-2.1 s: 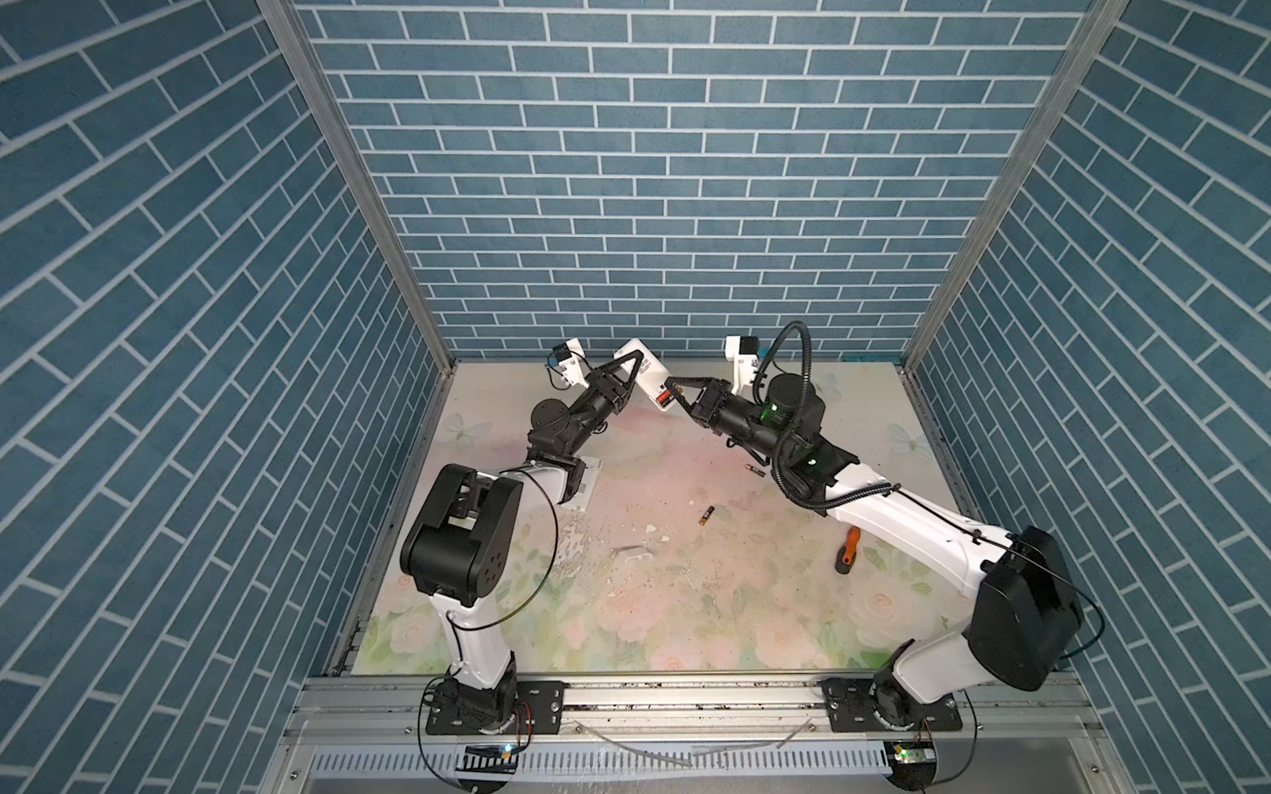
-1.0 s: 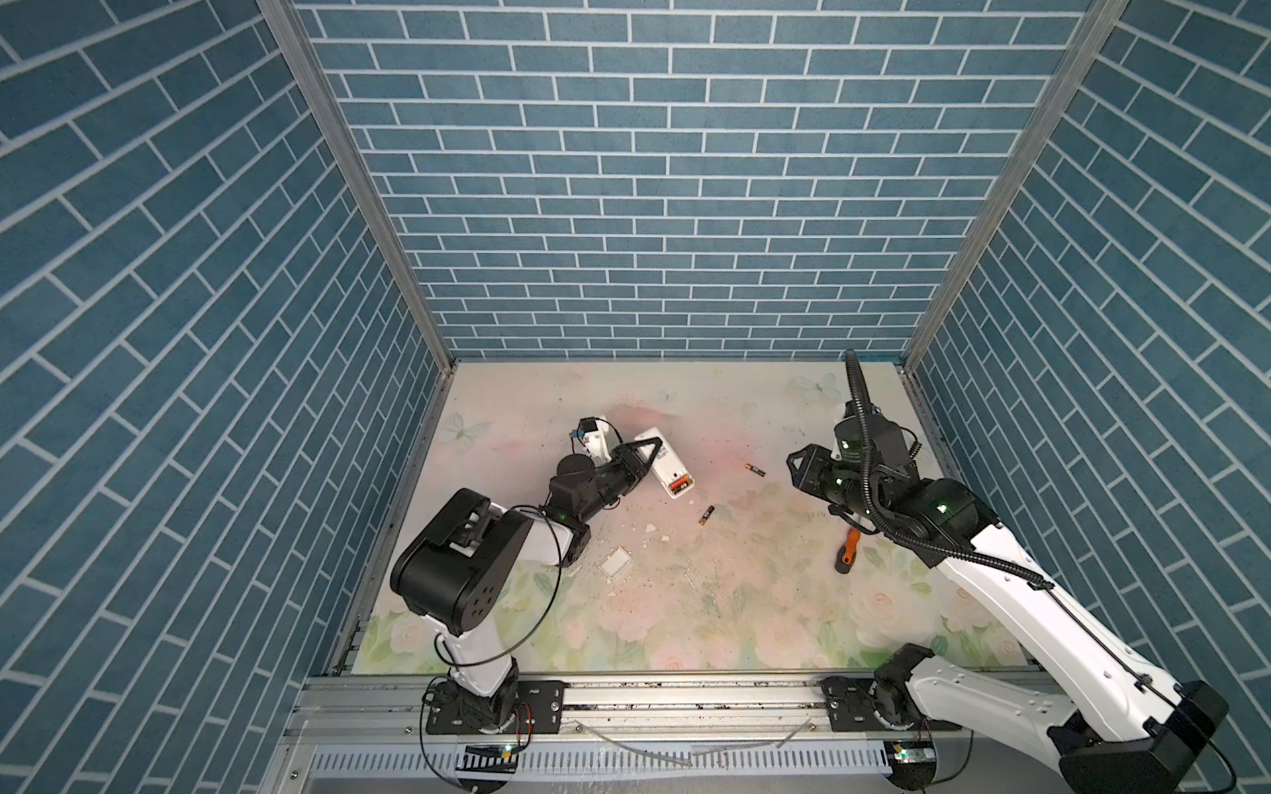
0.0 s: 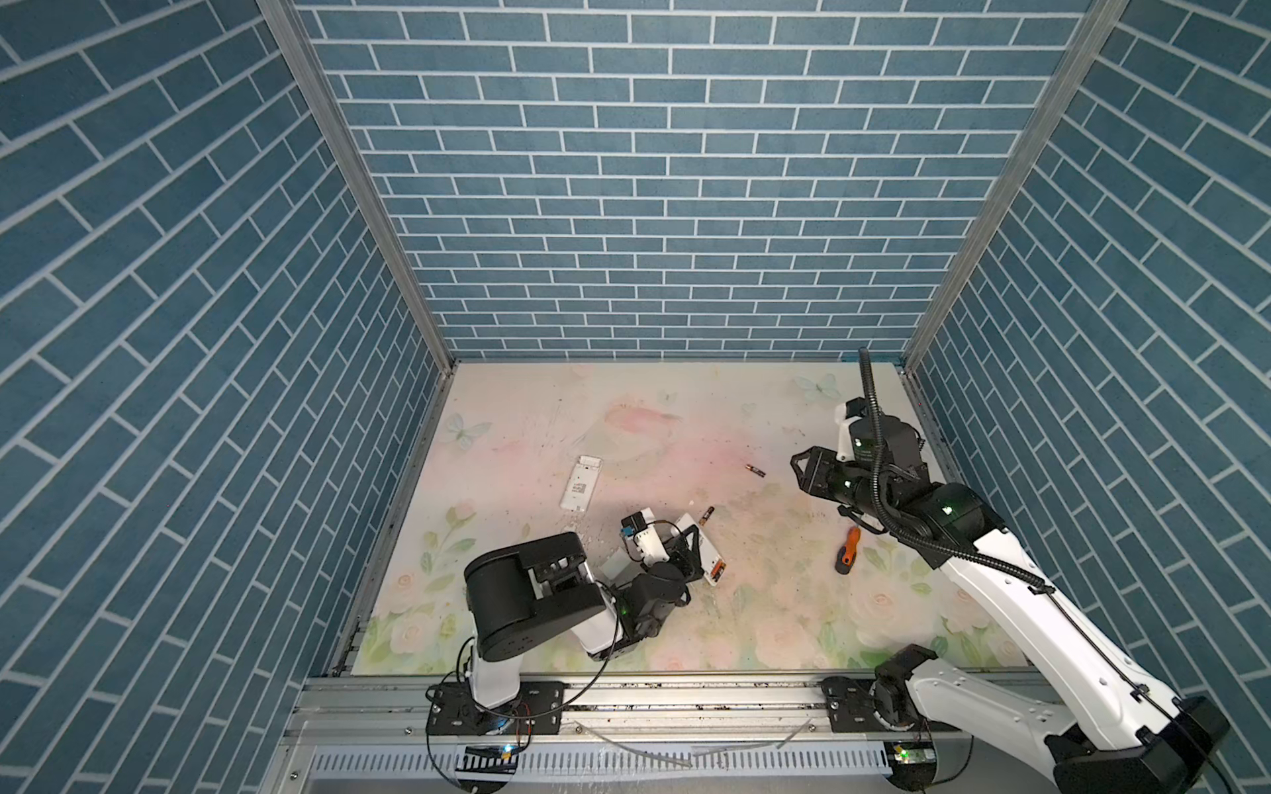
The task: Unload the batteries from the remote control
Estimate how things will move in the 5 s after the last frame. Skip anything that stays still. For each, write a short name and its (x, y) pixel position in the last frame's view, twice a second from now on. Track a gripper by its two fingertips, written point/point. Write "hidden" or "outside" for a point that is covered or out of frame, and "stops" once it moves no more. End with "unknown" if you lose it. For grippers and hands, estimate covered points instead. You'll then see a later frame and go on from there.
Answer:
white remote control: (699, 550) (697, 560) (693, 568) (691, 574) stops
robot's left gripper: (690, 530)/(695, 528) (685, 543)/(692, 540) (670, 553)/(683, 547) (661, 562)/(675, 556) (654, 571)/(668, 564) (648, 563)/(668, 554) (660, 520)/(691, 527) (675, 549)/(696, 565) (673, 557)/(694, 571) (657, 577)/(680, 588) (660, 550)/(687, 560)
robot's right gripper: (794, 458)/(814, 464) (789, 468)/(809, 473) (792, 468)/(811, 473) (789, 470)/(807, 475) (786, 473)/(805, 479) (788, 473)/(807, 479) (812, 494)/(832, 501) (822, 513)/(838, 519) (825, 512)/(850, 521) (842, 509)/(869, 523) (836, 541)/(862, 556)

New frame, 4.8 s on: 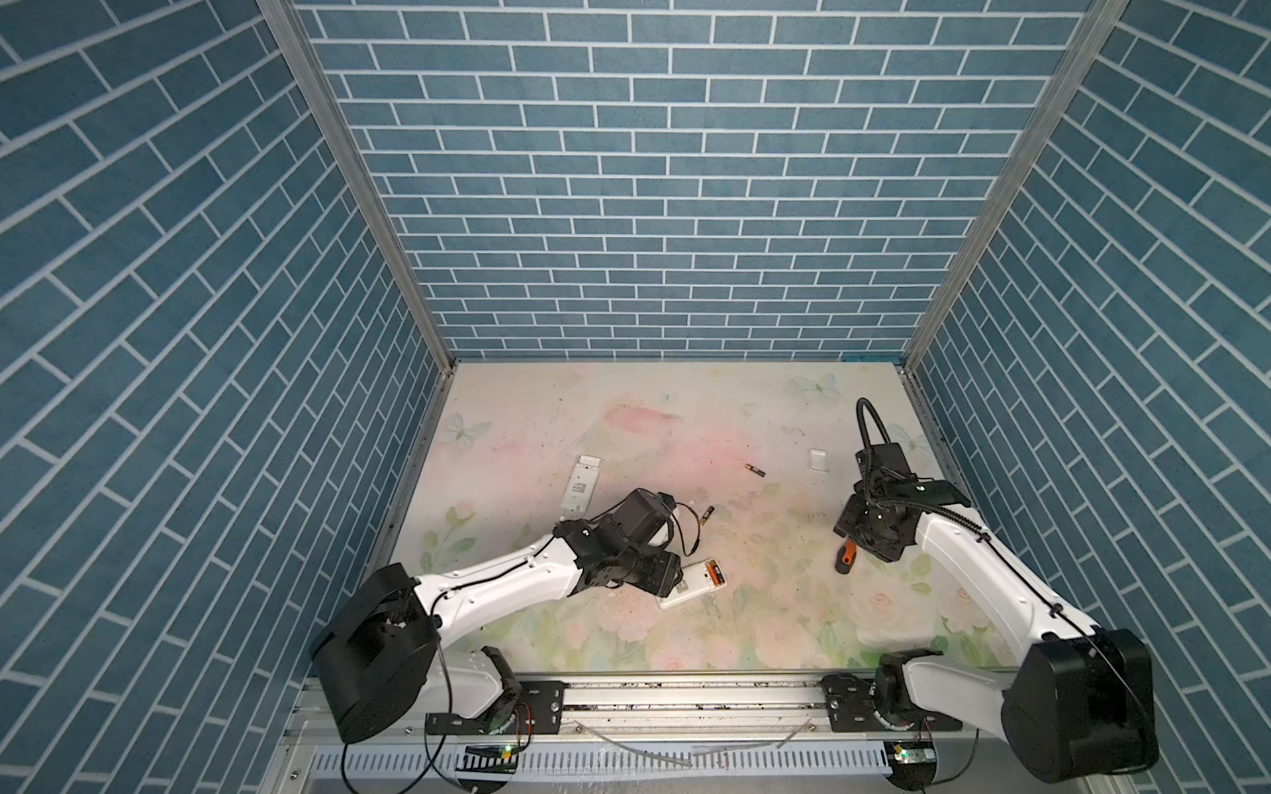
orange and black screwdriver: (852, 540) hidden hidden (782, 459) (766, 461) (751, 458) (743, 434) (735, 409) stops
robot's left gripper: (656, 568)/(681, 578) (657, 519)/(688, 528) (622, 479)/(660, 477) (685, 465)/(715, 463) (735, 452)/(761, 451) (761, 451)/(768, 450) (755, 437)/(762, 435) (736, 402)/(741, 397) (739, 391)/(743, 385) (744, 392)/(747, 386) (751, 402)/(755, 396)
robot's right gripper: (842, 528)/(868, 544) (831, 557)/(853, 569) (833, 555)/(847, 562) (779, 503)/(792, 505) (755, 501)/(768, 501) (751, 500)/(762, 500) (756, 483)/(774, 482) (748, 456)/(772, 456) (740, 430)/(762, 430) (737, 422)/(754, 422) (734, 421)/(748, 421)

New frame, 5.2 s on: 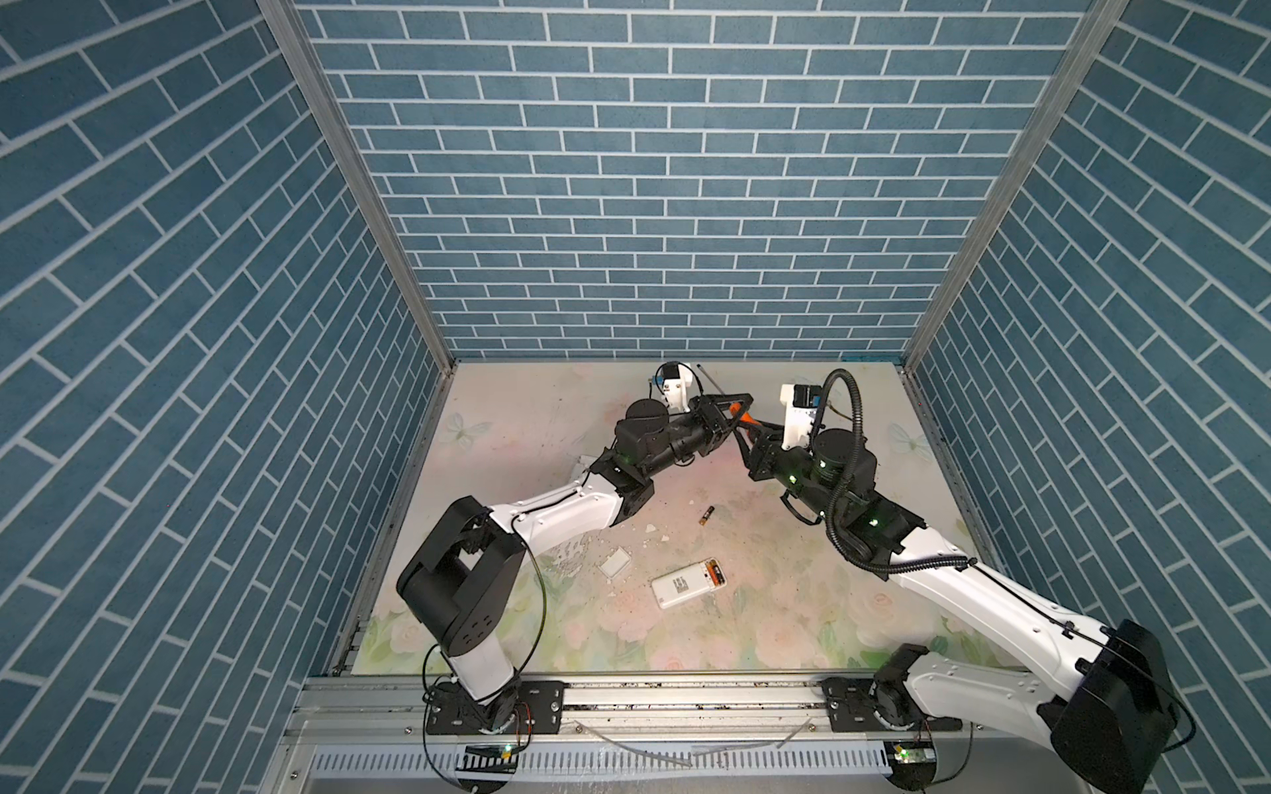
orange and black screwdriver: (733, 405) (746, 413) (764, 442) (773, 498) (784, 548) (781, 554) (768, 562) (759, 567) stops
robot's left gripper: (749, 405)/(752, 399) (751, 414)/(755, 407) (698, 419)/(710, 406) (645, 492)/(672, 491) (658, 566)/(686, 591) (661, 572)/(687, 606) (665, 578)/(689, 608) stops
robot's right gripper: (736, 422)/(747, 421) (743, 432)/(753, 431) (771, 453)/(783, 452) (779, 509)/(792, 507) (787, 556)/(801, 555) (787, 561)/(800, 560) (776, 567)/(790, 567) (761, 568)/(774, 567) stops

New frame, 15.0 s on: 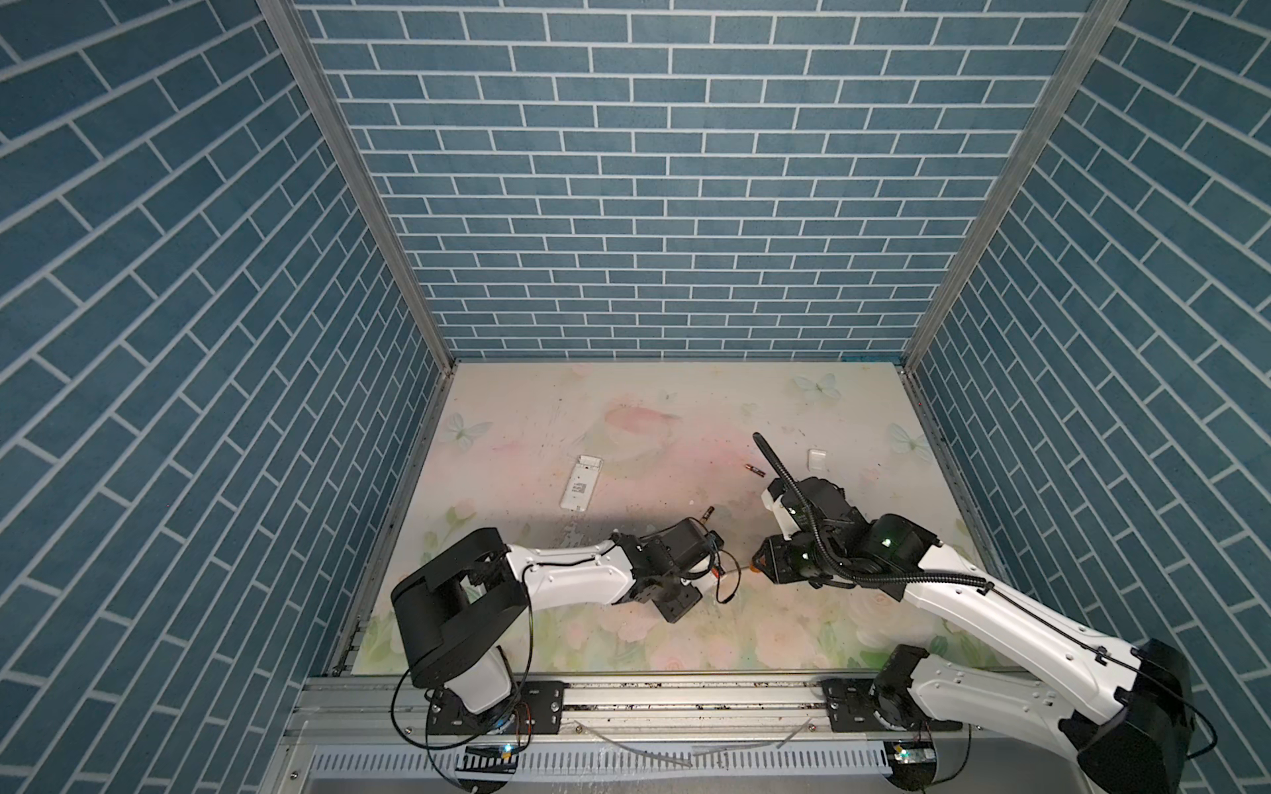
robot's right gripper: (753, 563)/(764, 561) (753, 563)/(765, 562) (754, 563)/(765, 561) (755, 558)/(766, 555) (746, 546)/(757, 542) (746, 533)/(757, 529) (763, 561)/(775, 558) stops

